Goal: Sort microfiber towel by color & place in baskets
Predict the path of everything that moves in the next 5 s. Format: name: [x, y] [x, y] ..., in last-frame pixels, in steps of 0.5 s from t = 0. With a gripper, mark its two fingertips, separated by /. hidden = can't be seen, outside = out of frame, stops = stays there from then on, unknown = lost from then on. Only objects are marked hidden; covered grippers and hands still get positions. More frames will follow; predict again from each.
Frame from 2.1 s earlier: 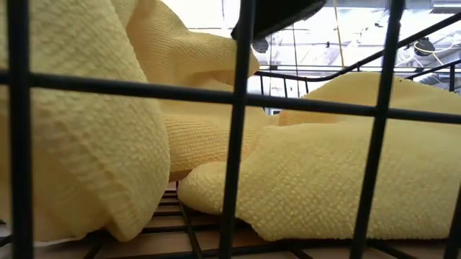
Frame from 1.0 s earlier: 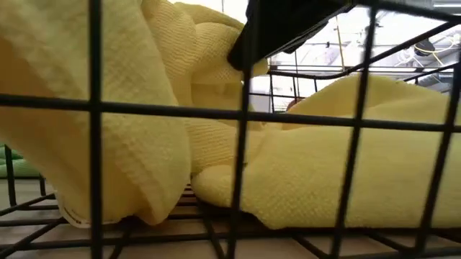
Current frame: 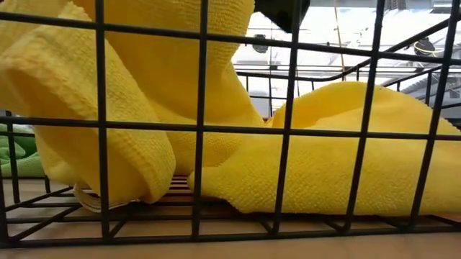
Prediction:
yellow towel with tag: [119, 90] [115, 99] stops
green towel: [27, 155] [27, 155] [27, 155] [27, 155] [27, 155] [28, 157] [29, 159] [30, 155] [77, 93] [147, 20] [180, 29]
robot's left gripper: [154, 61]/[153, 63] [157, 56]/[152, 60] [151, 35]/[139, 38] [94, 12]/[85, 11] [54, 74]/[48, 76] [46, 127]/[33, 139] [43, 158]/[31, 169] [46, 161]/[46, 161] [86, 67]/[86, 67] outside outside
robot's right gripper: outside/[220, 10] [199, 90]/[200, 93] [194, 75]/[201, 90] [234, 14]/[240, 52] [285, 7]/[281, 37] outside/[274, 18] outside/[279, 10] outside/[284, 3] outside outside outside

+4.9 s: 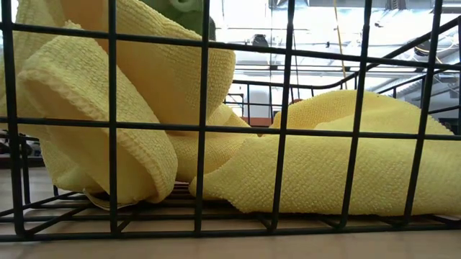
green towel: [175, 27] [200, 37] [215, 53] [230, 68] [239, 83] [245, 97] [249, 111] [249, 126] [249, 132] [243, 132] [243, 132]
robot's left gripper: outside outside outside [170, 40]/[173, 47] [153, 67]/[157, 80] [153, 71]/[158, 84] [154, 70]/[161, 81] [155, 70]/[161, 80] [154, 69]/[159, 79] stops
robot's right gripper: outside [194, 8]/[200, 16] [197, 24]/[198, 25] [215, 57]/[215, 57] [239, 80]/[239, 80] [242, 101]/[242, 101] [249, 106]/[250, 106] [253, 127]/[255, 127] [243, 121]/[255, 121] [275, 74]/[285, 73] [298, 90]/[305, 83]

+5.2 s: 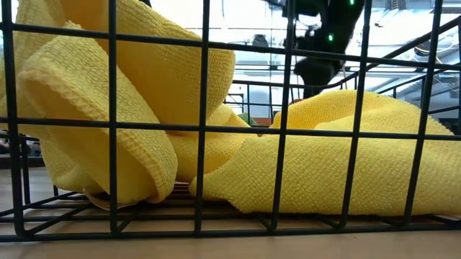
green towel: hidden hidden hidden hidden hidden [300, 73] [268, 69] [227, 63] hidden hidden hidden
robot's left gripper: [152, 70]/[155, 80] [154, 70]/[157, 78] [154, 69]/[158, 78] [155, 70]/[159, 77] [156, 70]/[159, 77] [163, 64]/[167, 69] [172, 54]/[176, 57] [161, 39]/[165, 45] [140, 54]/[148, 65] [124, 74]/[134, 83] [111, 105]/[122, 114]
robot's right gripper: [304, 107]/[311, 100] [320, 145]/[329, 137] [317, 156]/[328, 146] [322, 175]/[332, 169] [331, 169]/[332, 169] [308, 90]/[308, 90] [278, 7]/[278, 8] [231, 55]/[231, 55] [200, 107]/[202, 108] [217, 97]/[227, 102] [202, 97]/[211, 102]

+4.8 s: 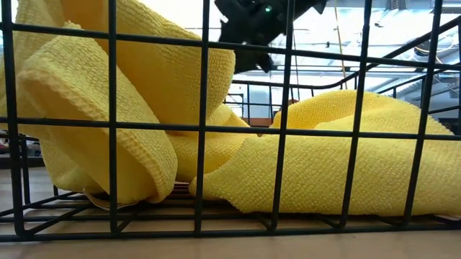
orange towel: hidden hidden hidden hidden hidden hidden [153, 42] [176, 39] [190, 40] [197, 44] [211, 47]
robot's left gripper: [113, 96]/[126, 106] [116, 120]/[126, 126] [115, 137]/[128, 147] [116, 163]/[122, 169] [111, 163]/[111, 163] [126, 108]/[126, 108] [147, 39]/[148, 39] outside outside outside outside
robot's right gripper: [206, 68]/[217, 77] [204, 133]/[206, 133] [205, 95]/[208, 97] [210, 73]/[214, 78] [219, 82]/[223, 86] [255, 107]/[257, 107] [271, 91]/[273, 91] outside/[205, 2] [187, 23]/[204, 29] [196, 20]/[197, 20] [213, 21]/[213, 21]

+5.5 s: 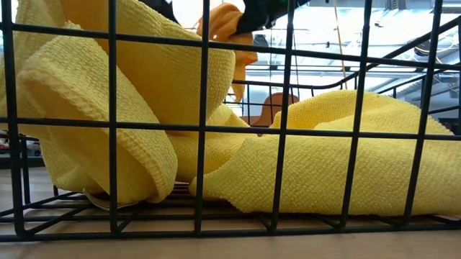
orange towel: [225, 50] [239, 66] [236, 88] [236, 97] [236, 106] [237, 115] [243, 118] [246, 118] hidden hidden hidden
robot's left gripper: [186, 41]/[190, 38] [169, 85]/[175, 83] [158, 108]/[164, 104] [161, 102]/[162, 91] [148, 107]/[145, 96] [146, 108]/[142, 99] [148, 107]/[144, 97] [148, 107]/[144, 98] [149, 106]/[144, 97] [154, 102]/[149, 93] [152, 100]/[146, 89]
robot's right gripper: [228, 34]/[228, 34] [236, 50]/[236, 50] [234, 74]/[234, 74] [239, 80]/[239, 80] [236, 103]/[236, 103] [242, 119]/[245, 120] [253, 120]/[258, 120] [259, 114]/[263, 113] [261, 97]/[262, 99] [250, 130]/[250, 130] [256, 121]/[256, 121]

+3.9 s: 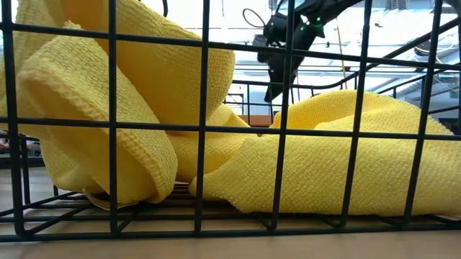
robot's left gripper: [148, 107]/[144, 98] [153, 103]/[149, 94] [153, 100]/[148, 90] [151, 92]/[142, 81] [155, 73]/[144, 58] [158, 76]/[150, 61] [157, 76]/[150, 61] [158, 76]/[150, 62] [158, 76]/[150, 62] [164, 73]/[157, 61] [193, 20]/[189, 1]
robot's right gripper: [264, 102]/[266, 103] [250, 124]/[250, 124] [247, 129]/[247, 129] [305, 65]/[307, 68] [411, 74]/[405, 83] [435, 134]/[423, 140] outside/[445, 185] [455, 206]/[443, 199] [449, 186]/[449, 186] [428, 61]/[428, 62] outside

